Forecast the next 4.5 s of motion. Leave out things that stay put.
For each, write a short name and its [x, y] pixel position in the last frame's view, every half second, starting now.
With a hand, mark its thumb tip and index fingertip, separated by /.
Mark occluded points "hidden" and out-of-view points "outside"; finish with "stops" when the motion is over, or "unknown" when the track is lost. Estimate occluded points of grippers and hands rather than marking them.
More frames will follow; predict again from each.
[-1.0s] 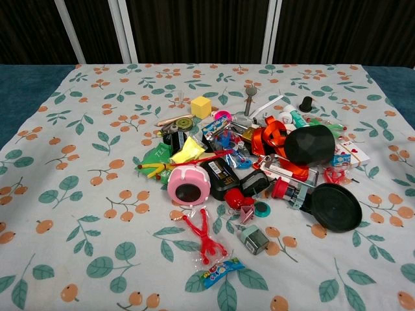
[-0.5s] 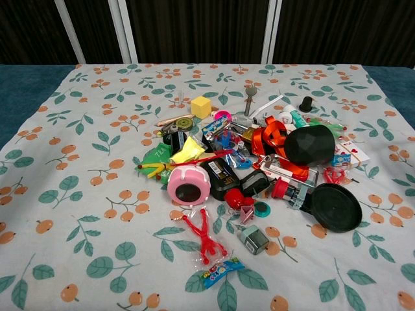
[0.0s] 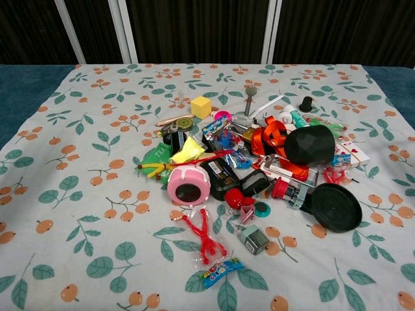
black faceted cup: [309, 145] [309, 145] [309, 145] [309, 145] [309, 145] [309, 145] [309, 146] [305, 146] [311, 111] [339, 25]
right robot hand: outside outside outside [380, 154]/[351, 93] [332, 155]/[306, 106] [320, 159]/[304, 121] [314, 163]/[305, 130] [310, 164]/[299, 132] [318, 124]/[312, 90] [340, 43]/[341, 15]

